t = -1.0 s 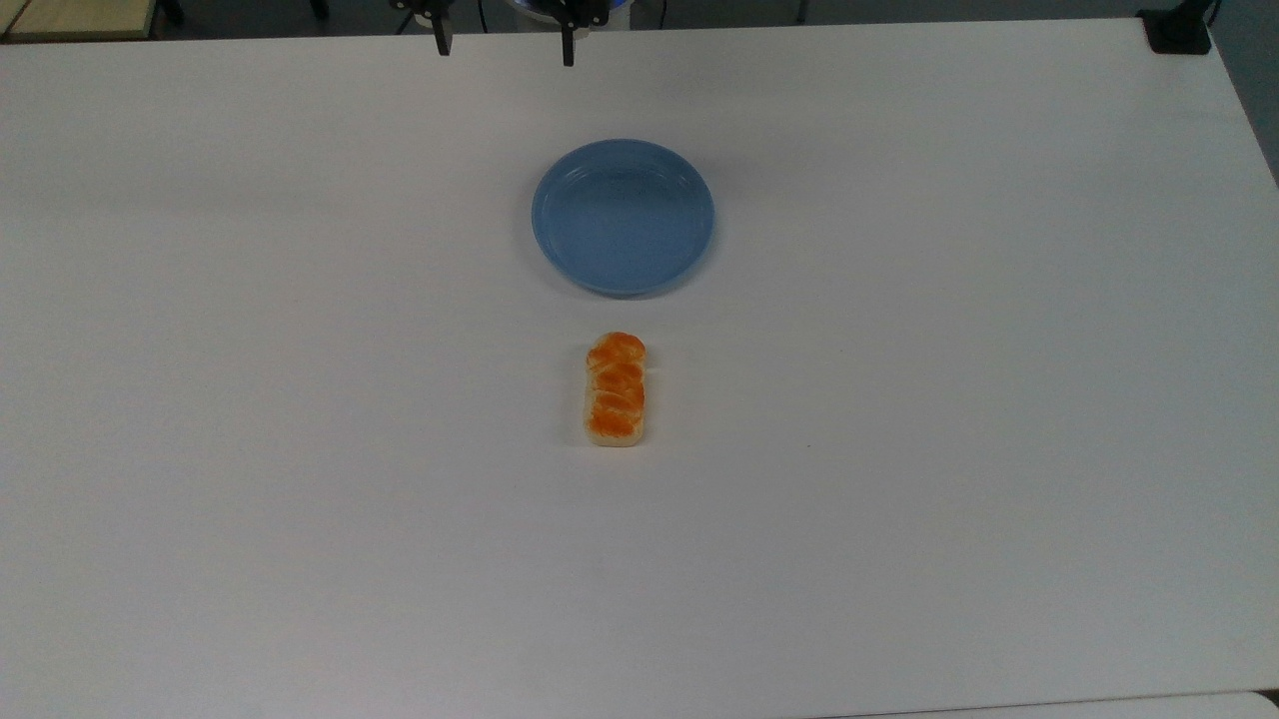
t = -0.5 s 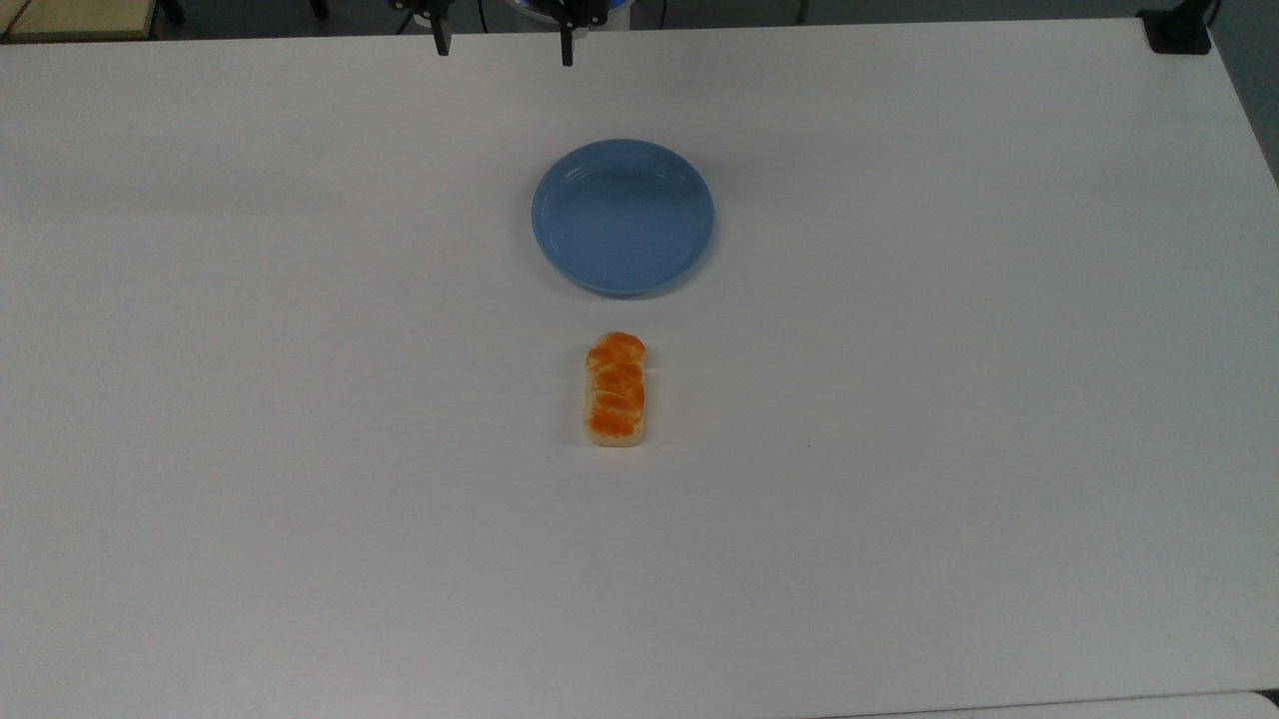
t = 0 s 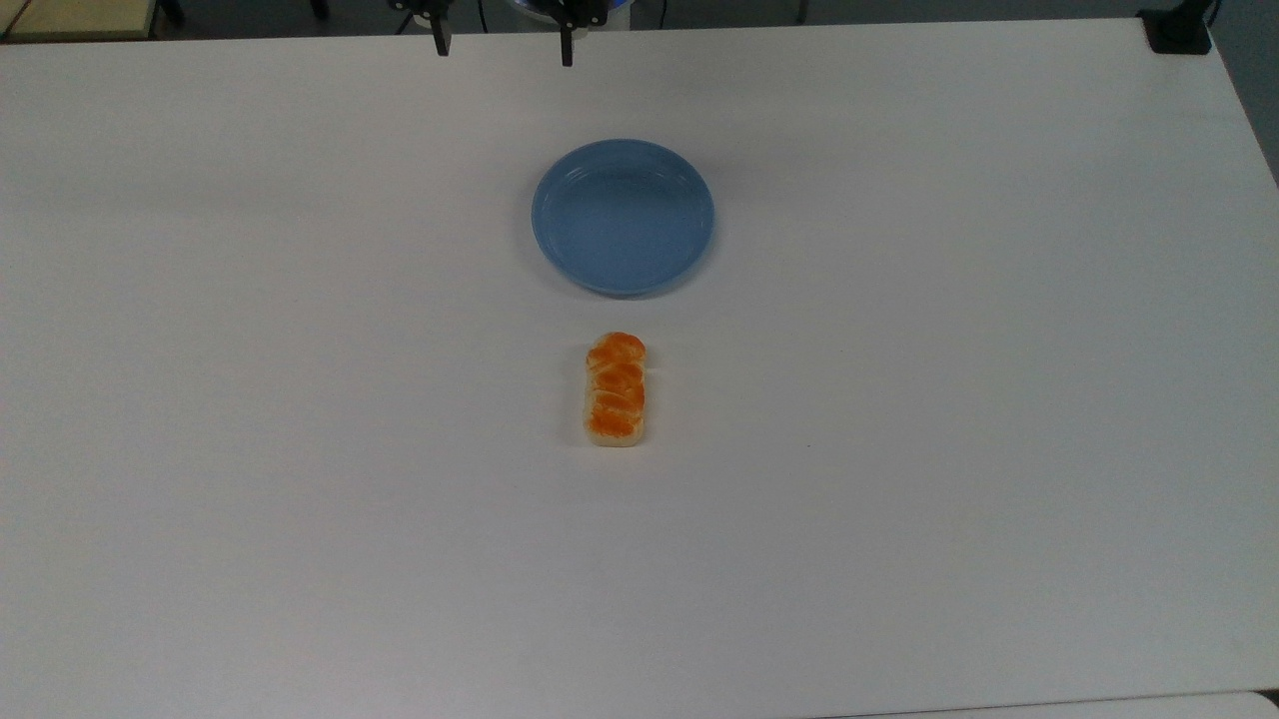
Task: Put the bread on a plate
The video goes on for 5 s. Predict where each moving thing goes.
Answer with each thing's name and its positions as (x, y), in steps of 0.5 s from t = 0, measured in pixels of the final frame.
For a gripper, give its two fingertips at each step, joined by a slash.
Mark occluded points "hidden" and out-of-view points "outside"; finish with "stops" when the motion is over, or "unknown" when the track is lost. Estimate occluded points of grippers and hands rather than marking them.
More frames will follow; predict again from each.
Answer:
gripper: (450, 50)/(560, 58) (450, 50)/(560, 59) (459, 65)/(567, 73) (464, 91)/(572, 99) (466, 137)/(573, 144) (468, 168)/(574, 175) (469, 178)/(575, 185) (482, 248)/(585, 254) (564, 343)/(658, 346) (577, 367)/(664, 370) (572, 384)/(650, 389)

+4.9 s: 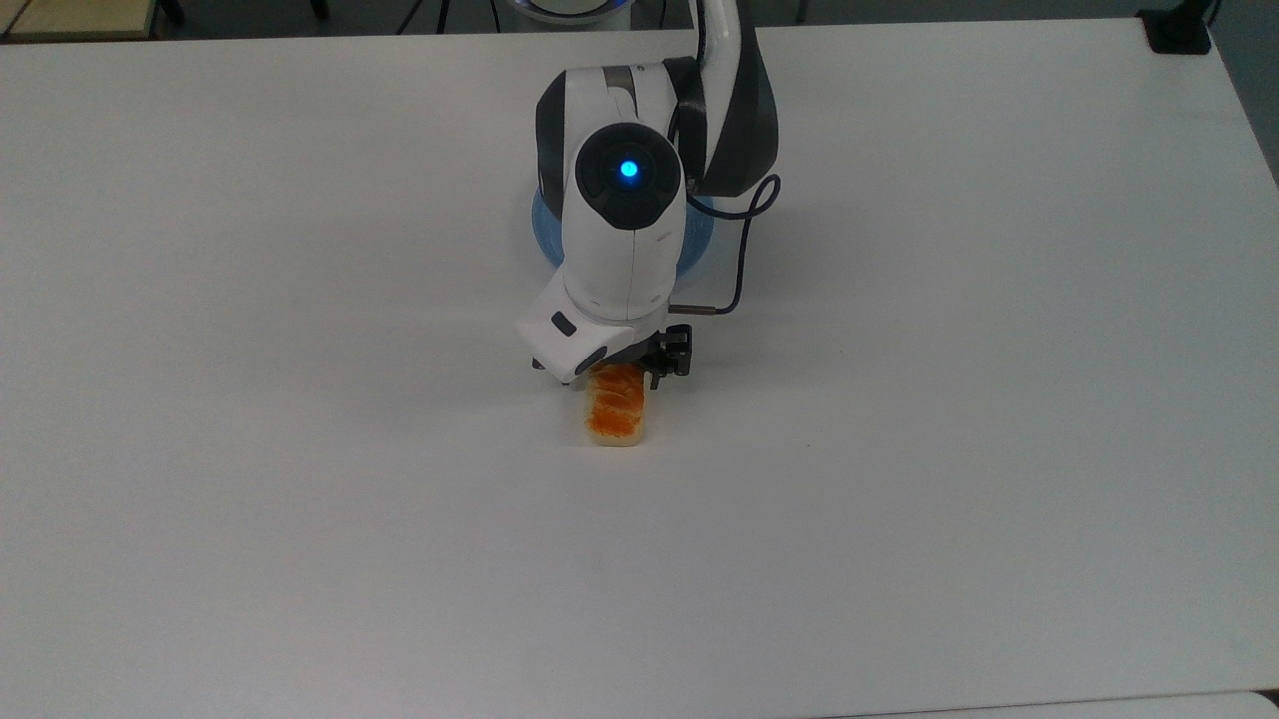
golden bread loaf: (616, 389) (612, 389) (609, 386) (595, 329) (587, 242) (601, 209) (629, 214) stops
gripper: (571, 380)/(651, 383) (585, 397)/(639, 402) (588, 398)/(637, 403) (572, 341)/(624, 345) (559, 231)/(609, 231) (582, 217)/(627, 213) (607, 226)/(653, 225) (589, 228)/(666, 229) (564, 155)/(659, 162) (474, 51)/(584, 56) unknown

